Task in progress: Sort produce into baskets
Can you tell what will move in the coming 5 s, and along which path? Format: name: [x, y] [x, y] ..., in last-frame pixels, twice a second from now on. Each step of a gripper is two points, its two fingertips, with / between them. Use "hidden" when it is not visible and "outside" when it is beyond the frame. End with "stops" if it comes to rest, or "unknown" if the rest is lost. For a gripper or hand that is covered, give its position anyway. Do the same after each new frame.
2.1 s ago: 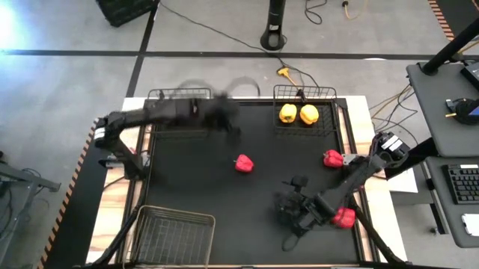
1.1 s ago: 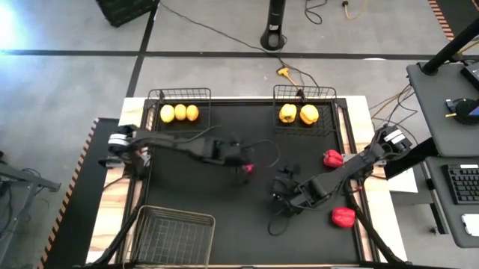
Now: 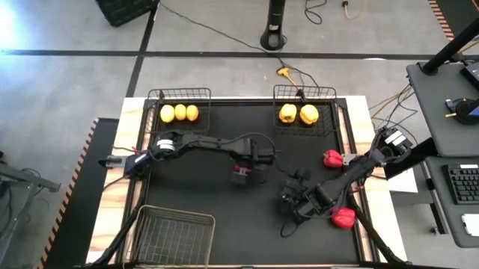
small red bell pepper: [242, 166] hidden hidden hidden hidden hidden hidden [174, 236] stops
left gripper: [244, 158]/[242, 174] [231, 171]/[227, 186] [219, 184]/[212, 199] [207, 198]/[198, 212] [197, 215]/[187, 227] [188, 232]/[175, 243] [181, 231]/[168, 242] [182, 230]/[167, 243] [191, 226]/[173, 245] [220, 212]/[203, 238] [251, 200]/[236, 225]
right gripper: [281, 185]/[287, 208] [281, 185]/[287, 208] [280, 185]/[286, 208] [278, 188]/[284, 209] [274, 203]/[278, 216] [270, 218]/[271, 223] [269, 221]/[270, 224] [269, 221]/[270, 224] [269, 221]/[270, 224] [279, 215]/[282, 226] [299, 206]/[308, 228]

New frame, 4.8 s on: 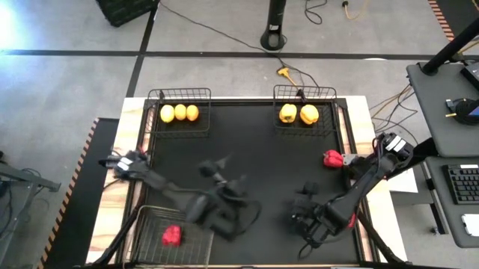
large red bell pepper: [344, 217] hidden hidden hidden hidden hidden hidden [254, 185] [255, 185] stops
left gripper: [245, 197]/[229, 223] [260, 205]/[247, 229] [275, 214]/[264, 235] [286, 221]/[277, 240] [281, 220]/[271, 240] [272, 217]/[261, 238] [246, 202]/[237, 222] [220, 187]/[212, 207] [225, 182]/[219, 203] [239, 180]/[234, 202] [256, 176]/[249, 199]
right gripper: [293, 205]/[301, 228] [307, 206]/[318, 228] [321, 207]/[336, 228] [333, 207]/[350, 228] [334, 208]/[350, 227] [328, 206]/[342, 223] [294, 192]/[302, 210] [259, 177]/[263, 198] [252, 175]/[256, 196] [252, 176]/[256, 197] [254, 177]/[261, 196]

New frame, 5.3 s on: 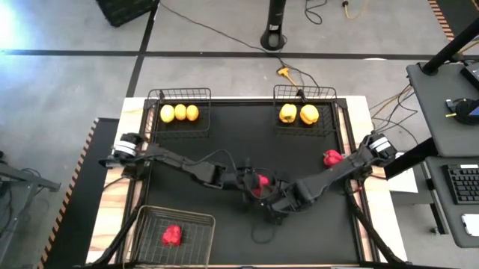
small red bell pepper: [171, 235] [171, 235] [171, 235] [171, 235] [171, 235] hidden hidden hidden hidden [169, 233] [165, 228]
large red bell pepper: [260, 185] [269, 187] [277, 189] [278, 192] [276, 193] [249, 203] [217, 216] [184, 229] [183, 236] stops
left gripper: [266, 173]/[259, 198] [273, 176]/[267, 199] [281, 178]/[276, 201] [282, 181]/[276, 203] [280, 182]/[274, 203] [254, 193]/[247, 214] [223, 207]/[212, 227] [192, 220]/[178, 240] [191, 228]/[177, 246] stops
right gripper: [255, 177]/[263, 196] [271, 182]/[280, 202] [287, 187]/[297, 209] [284, 186]/[294, 209] [282, 185]/[291, 208] [283, 191]/[293, 213] [286, 198]/[295, 220] [288, 205]/[298, 226] [282, 201]/[291, 222] [280, 200]/[290, 221] [280, 197]/[290, 218]

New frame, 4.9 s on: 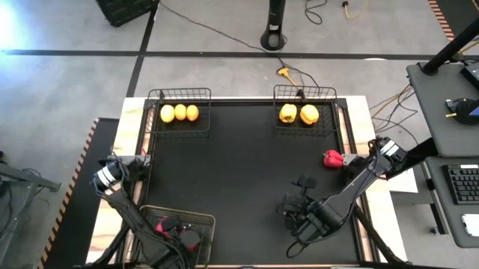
small red bell pepper: [165, 228] [162, 227] [168, 217] stops
red bell pepper: [333, 158] [333, 158] hidden [333, 158] [333, 159] [334, 160] hidden [251, 182] stops
left gripper: [195, 230]/[181, 247] [188, 228]/[174, 244] [191, 227]/[177, 244] [191, 224]/[177, 243] [194, 224]/[176, 245] [196, 225]/[177, 248] [196, 223]/[177, 247] [223, 194]/[211, 220] [249, 183]/[240, 208] [251, 179]/[245, 201] [254, 176]/[249, 195]
right gripper: [280, 200]/[290, 221] [282, 185]/[293, 205] [299, 161]/[305, 182] [319, 153]/[324, 174] [331, 151]/[334, 170] [317, 157]/[320, 174] [278, 169]/[281, 185] [249, 175]/[253, 191] [251, 174]/[254, 191] [258, 173]/[261, 193] [265, 172]/[269, 195]

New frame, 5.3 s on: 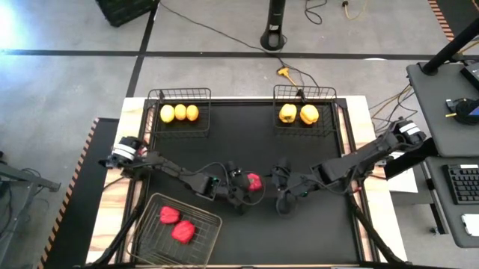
small red bell pepper: [169, 215] [169, 215] [169, 215] [169, 215] [169, 215] [168, 215] [167, 214] hidden [166, 212] [161, 219] [156, 226]
large red bell pepper: [183, 232] [183, 232] [183, 232] [183, 232] [181, 232] hidden hidden [165, 232] [165, 232] [162, 239] [159, 247]
red bell pepper: [253, 182] [235, 200] [217, 219] [198, 238] [198, 241] [195, 238] [191, 232] [188, 230] [187, 230] [184, 233] [182, 236]
left gripper: [255, 173]/[251, 191] [238, 192]/[232, 210] [221, 211]/[213, 228] [204, 230]/[193, 247] [203, 235]/[192, 249] [200, 230]/[188, 246] [197, 224]/[184, 242] [197, 202]/[184, 220] [187, 194]/[181, 203] [176, 203]/[173, 206] [180, 196]/[178, 199]
right gripper: [269, 171]/[273, 196] [270, 175]/[274, 197] [271, 179]/[275, 198] [272, 183]/[276, 200] [271, 184]/[276, 200] [271, 185]/[276, 200] [271, 185]/[276, 200] [271, 185]/[276, 200] [271, 185]/[276, 200] [271, 185]/[275, 199] [268, 182]/[271, 191]

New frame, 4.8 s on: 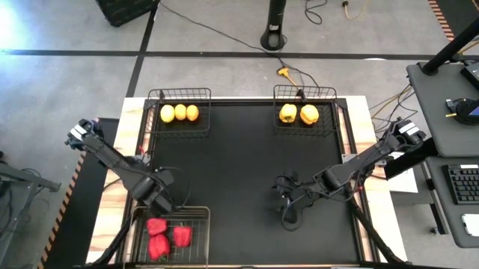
left gripper: [171, 209]/[168, 212] [194, 176]/[193, 179] [206, 151]/[206, 154] [199, 138]/[199, 140] [186, 140]/[186, 142] [186, 144]/[186, 146] [186, 148]/[186, 150] [188, 153]/[188, 155] [191, 155]/[191, 156] stops
right gripper: [271, 185]/[275, 197] [263, 176]/[264, 182] [269, 169]/[270, 171] [298, 164]/[298, 167] [311, 161]/[311, 163] [308, 157]/[308, 159] [305, 155]/[305, 157] [303, 152]/[303, 153] stops

